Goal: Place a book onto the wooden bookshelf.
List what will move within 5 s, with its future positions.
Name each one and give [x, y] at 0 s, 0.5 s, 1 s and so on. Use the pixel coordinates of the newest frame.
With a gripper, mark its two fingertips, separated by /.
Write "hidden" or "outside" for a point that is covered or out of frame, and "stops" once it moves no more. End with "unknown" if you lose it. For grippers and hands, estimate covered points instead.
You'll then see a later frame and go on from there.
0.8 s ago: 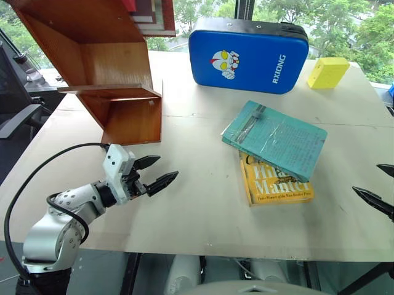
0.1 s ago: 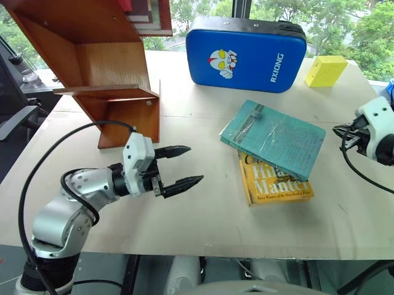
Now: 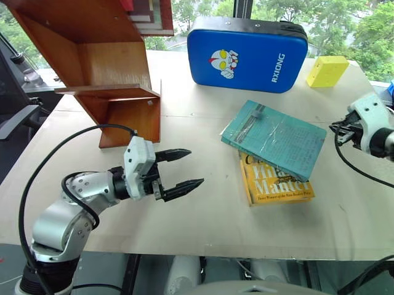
teal plastic-wrapped book: [275, 138] [263, 146] [250, 154] [250, 154] [254, 154] [257, 155] [233, 104] [191, 40] [142, 37] [108, 63] [103, 72]
left gripper: [191, 152]/[204, 179] [186, 159]/[200, 187] [180, 167]/[195, 194] [195, 171]/[198, 182] [225, 156]/[220, 164] [240, 148]/[236, 155] [216, 114]/[212, 118] [184, 54]/[180, 62] [151, 34]/[149, 48] [129, 53]/[128, 73] [100, 56]/[110, 96]
right gripper: [331, 124]/[329, 127] [302, 124]/[299, 128] [273, 124]/[270, 128] [315, 146]/[308, 170] [336, 161]/[322, 197] [328, 154]/[313, 190] [308, 136]/[295, 169] [292, 117]/[281, 148] [286, 108]/[275, 139] [287, 100]/[275, 132] [291, 88]/[279, 122]

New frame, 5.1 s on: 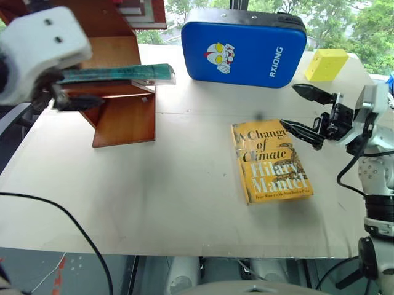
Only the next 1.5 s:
teal plastic-wrapped book: [102, 74] [103, 74] [108, 74] [111, 74]
left gripper: [92, 57]/[105, 101] [161, 136]/[177, 162] [159, 152]/[177, 173] [152, 167]/[170, 186]
right gripper: [292, 85]/[280, 120] [295, 76]/[282, 109] [327, 119]/[312, 147] [368, 160]/[348, 183]

